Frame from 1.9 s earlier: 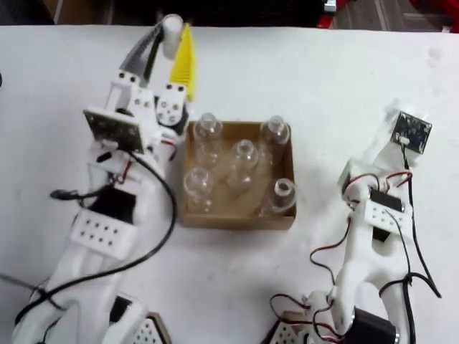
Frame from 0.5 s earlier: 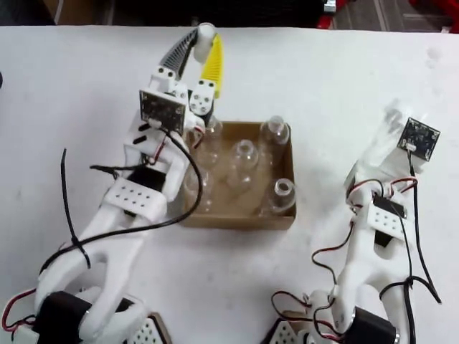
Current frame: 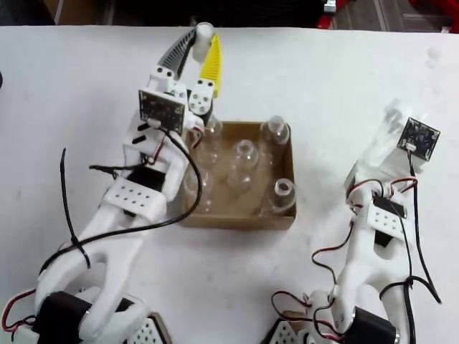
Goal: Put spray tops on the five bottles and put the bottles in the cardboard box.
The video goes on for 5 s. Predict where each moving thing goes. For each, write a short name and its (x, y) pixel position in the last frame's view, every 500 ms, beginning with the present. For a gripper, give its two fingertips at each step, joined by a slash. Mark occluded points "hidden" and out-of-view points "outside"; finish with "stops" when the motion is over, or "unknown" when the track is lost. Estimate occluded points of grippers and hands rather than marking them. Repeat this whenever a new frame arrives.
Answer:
white spray top: (202, 44) (204, 53) (209, 80) (212, 113) (211, 118) stops
white spray top: hidden hidden hidden hidden (179, 127) (179, 127) (179, 127) (179, 127) (175, 124) (172, 122) (169, 120)
left gripper: (196, 29)/(216, 33) (199, 37)/(218, 40) (205, 64)/(222, 70) (212, 82)/(231, 88) (202, 68)/(219, 73) (115, 64)/(135, 64) (147, 102)/(169, 105) (162, 102)/(184, 105) (160, 99)/(181, 102) (157, 95)/(178, 100) (155, 91)/(175, 98)

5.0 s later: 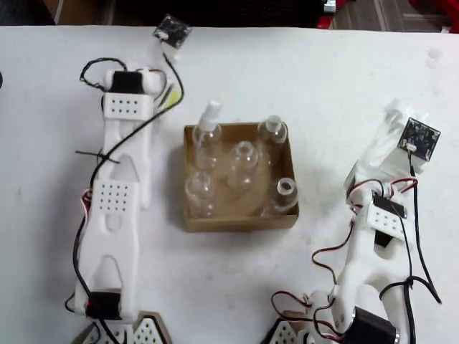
white spray top: (169, 120) (169, 120) (166, 120) hidden hidden (102, 90) (101, 94) (185, 115) (201, 111) (212, 113) (204, 136)
left gripper: (155, 91)/(175, 98) (163, 105)/(181, 115) (166, 107)/(177, 117) (148, 70)/(162, 78) (87, 33)/(109, 35) (93, 79)/(118, 88) (89, 82)/(116, 82) (177, 98)/(200, 107) (194, 97)/(215, 107) (206, 101)/(225, 110) (197, 125)/(216, 131)

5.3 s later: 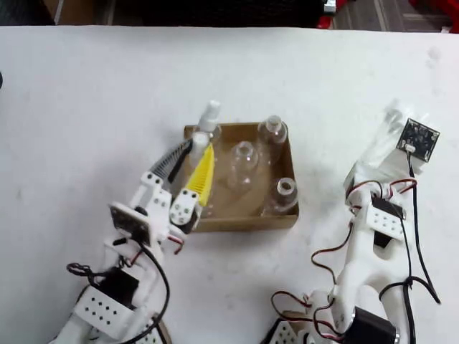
white spray top: (199, 149) (202, 168) (203, 177) stops
white spray top: (389, 120) (389, 120) (389, 120) (389, 120) hidden hidden hidden hidden hidden hidden (289, 44)
left gripper: (192, 139)/(211, 144) (193, 147)/(218, 156) (183, 145)/(204, 151) (121, 150)/(143, 149) (128, 158)/(151, 160) (134, 166)/(158, 172) (138, 171)/(163, 178) (138, 171)/(163, 178) (126, 170)/(165, 182) (113, 170)/(166, 185) (109, 169)/(172, 190)
right gripper: (369, 168)/(389, 177) (369, 168)/(389, 177) (369, 168)/(389, 177) (369, 168)/(389, 176) (376, 147)/(396, 156) (384, 127)/(404, 137) (387, 116)/(406, 125) (382, 118)/(399, 127) (347, 89)/(370, 95) (312, 60)/(341, 64) (271, 47)/(304, 47)

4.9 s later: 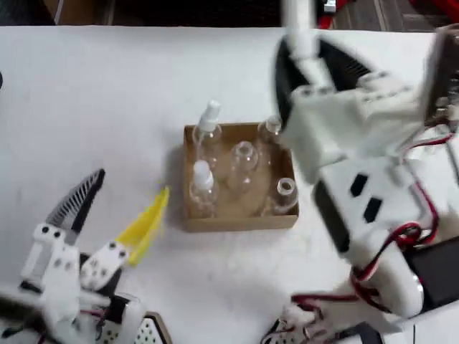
white spray top: (303, 36) (235, 79) (166, 122) (165, 130) (184, 145) (214, 119) (243, 94) (253, 94) (251, 111) (252, 131) (250, 144)
left gripper: (103, 169)/(168, 187) (132, 170)/(190, 204) (161, 170)/(212, 221) (143, 169)/(199, 215) (145, 154)/(194, 188) (117, 165)/(167, 181) (89, 175)/(140, 173) (79, 179)/(130, 171) (81, 179)/(132, 171) (85, 179)/(135, 172) (87, 179)/(136, 172)
right gripper: (284, 37)/(318, 39) (219, 84)/(249, 78) (153, 130)/(180, 117) (152, 138)/(177, 125) (166, 156)/(196, 138) (197, 126)/(225, 114) (229, 97)/(254, 89) (240, 94)/(264, 89) (239, 111)/(261, 106) (241, 126)/(266, 117) (250, 118)/(278, 109)

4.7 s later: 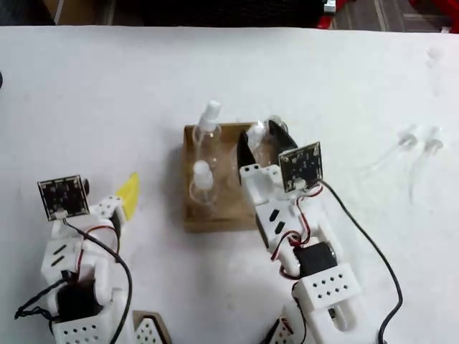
white spray top: (403, 143) (403, 143) hidden hidden hidden hidden hidden (356, 34) (274, 71) (220, 112) (178, 152)
left gripper: (87, 179)/(136, 172) (87, 179)/(136, 172) (87, 180)/(137, 172) (87, 180)/(137, 172) (88, 180)/(138, 173) (90, 179)/(140, 174) (101, 176)/(157, 181) (118, 171)/(187, 198) (117, 187)/(188, 233) (132, 188)/(197, 240) (153, 183)/(210, 240)
right gripper: (242, 131)/(270, 120) (255, 110)/(283, 102) (331, 104)/(358, 105) (407, 98)/(432, 107) (411, 121)/(432, 131) (407, 133)/(423, 143) (392, 102)/(410, 107) (352, 22)/(383, 19) (254, 58)/(287, 52) (199, 110)/(229, 97) (159, 158)/(186, 138)

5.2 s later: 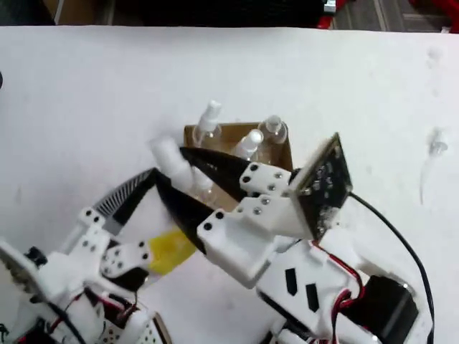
white spray top: (172, 164) (223, 131) (271, 65) (284, 58) (281, 64) (276, 76) (273, 102) (273, 110) (274, 117) stops
left gripper: (158, 169)/(207, 222) (140, 159)/(210, 189) (129, 165)/(193, 185) (109, 170)/(161, 174) (100, 171)/(148, 170) stops
right gripper: (155, 171)/(180, 148) (200, 134)/(238, 116) (252, 58)/(286, 52) (269, 50)/(294, 47) (267, 56)/(289, 53) (263, 69)/(285, 65) (260, 92)/(282, 88) (315, 83)/(339, 81) (371, 74)/(396, 74) (404, 95)/(427, 99) (422, 136)/(442, 147)

